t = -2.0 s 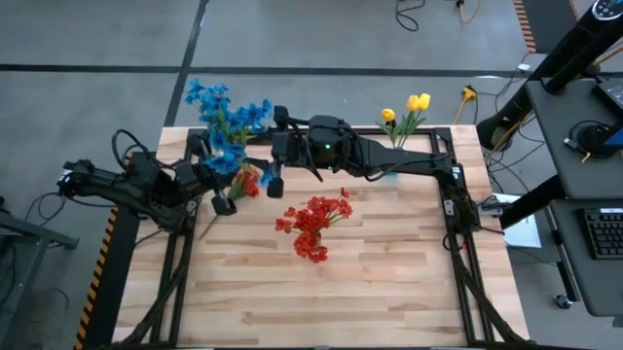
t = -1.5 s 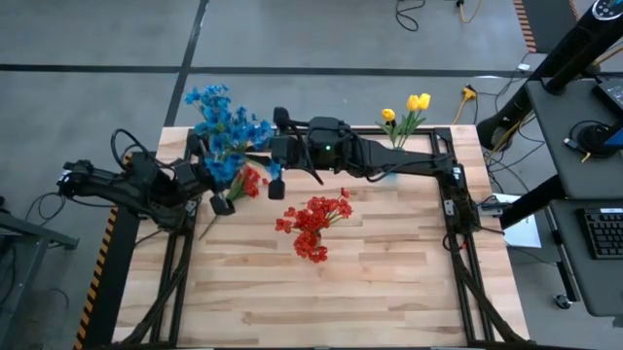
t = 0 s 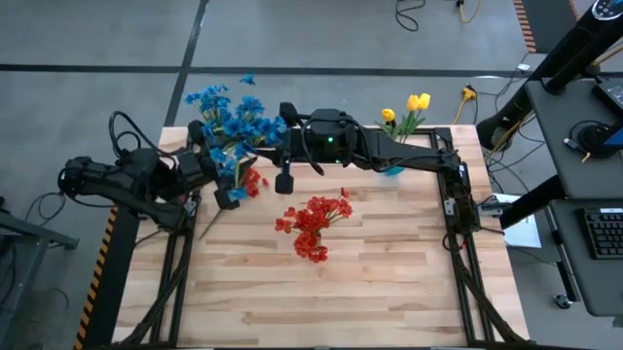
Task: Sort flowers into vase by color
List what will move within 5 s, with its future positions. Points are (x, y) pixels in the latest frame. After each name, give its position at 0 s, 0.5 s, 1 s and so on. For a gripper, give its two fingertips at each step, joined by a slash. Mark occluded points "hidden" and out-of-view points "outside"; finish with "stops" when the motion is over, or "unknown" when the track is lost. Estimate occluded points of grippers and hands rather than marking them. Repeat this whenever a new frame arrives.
blue flower stem: (242, 139) (237, 149) (231, 143) (222, 128) (217, 120) (211, 119) (207, 120) (205, 116) stops
robot's left gripper: (249, 137)/(257, 156) (252, 137)/(257, 148) (251, 138)/(251, 139) (231, 124)/(232, 125) (226, 134)/(227, 135) (222, 133)/(222, 133) (218, 130)/(218, 131) (210, 123)/(210, 124) (215, 122)/(215, 122) stops
robot's right gripper: (248, 151)/(248, 151) (248, 152)/(248, 151) (249, 159)/(250, 147) (259, 151)/(261, 136) (260, 152)/(262, 138) (260, 154)/(262, 139) (262, 156)/(263, 141) stops

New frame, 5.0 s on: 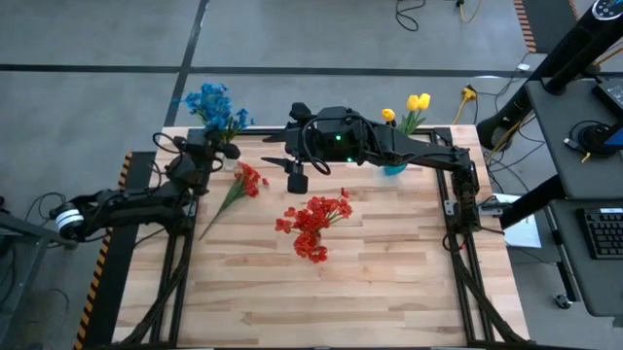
blue flower stem: (208, 113) (211, 116) (211, 120) (211, 123) stops
robot's left gripper: (214, 122)/(216, 123) (211, 125)/(219, 126) (211, 128)/(224, 130) (210, 134)/(226, 136) (211, 136)/(228, 138) (210, 138)/(227, 142) (212, 142)/(228, 146) (206, 155)/(223, 160) (225, 192)/(238, 200) (221, 204)/(232, 212) (224, 207)/(225, 207)

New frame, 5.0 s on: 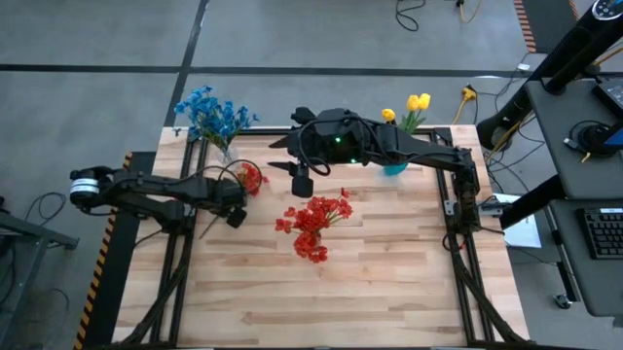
red flower stem: (241, 189) (250, 177) (256, 168) (256, 180) (250, 208) (262, 235) (273, 248) (281, 239) (293, 229) (322, 214) (346, 206)
robot's left gripper: (224, 207)/(225, 207) (232, 202)/(232, 202) (243, 181)/(243, 181) (250, 194)/(250, 194) (252, 217)/(252, 218) (267, 233)/(267, 233) (280, 230)/(280, 230) (283, 230)/(283, 230) (281, 224)/(283, 232) (260, 214)/(268, 234) (270, 240)/(274, 258)
robot's right gripper: (269, 164)/(270, 150) (282, 169)/(282, 154) (297, 172)/(297, 158) (314, 196)/(315, 180) (301, 244)/(301, 226) (283, 248)/(282, 227) (277, 251)/(276, 221) (274, 237)/(273, 220) (275, 227)/(275, 226) (319, 205)/(319, 205) (339, 222)/(339, 222)

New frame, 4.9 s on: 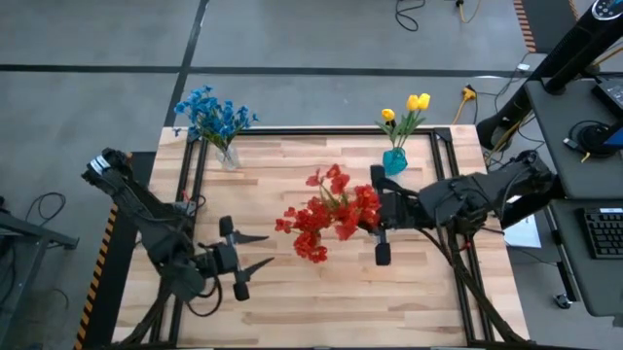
red flower stem: (345, 202) (351, 222) (353, 227) (366, 240) stops
robot's left gripper: (269, 239)/(273, 257) (276, 239)/(280, 256) (292, 234)/(299, 253) (302, 231)/(307, 250) (305, 230)/(310, 249) (306, 230)/(311, 248) (307, 230)/(313, 254) (309, 228)/(315, 251) (312, 227)/(319, 249) stops
robot's right gripper: (335, 217)/(335, 216) (344, 232)/(344, 232) (347, 237)/(347, 237) (358, 250)/(358, 250) stops

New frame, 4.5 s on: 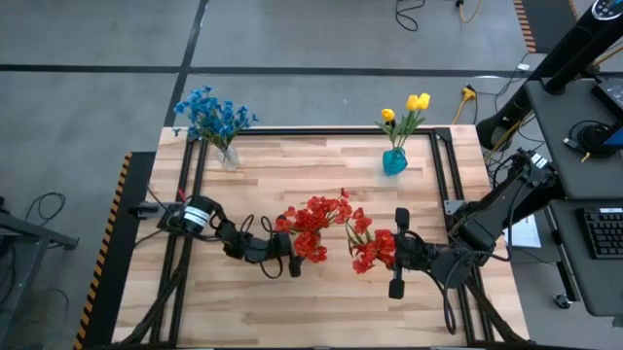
red flower stem: (369, 243) (368, 243) (368, 243) (365, 242) (357, 238) (349, 235) (341, 232) (333, 232) (329, 230) stops
robot's right gripper: (360, 247)/(360, 247) (360, 248)/(360, 247) (346, 253)/(346, 253) (342, 244)/(342, 244) (332, 237)/(332, 237) (329, 230)/(329, 230) (322, 233)/(322, 232) stops

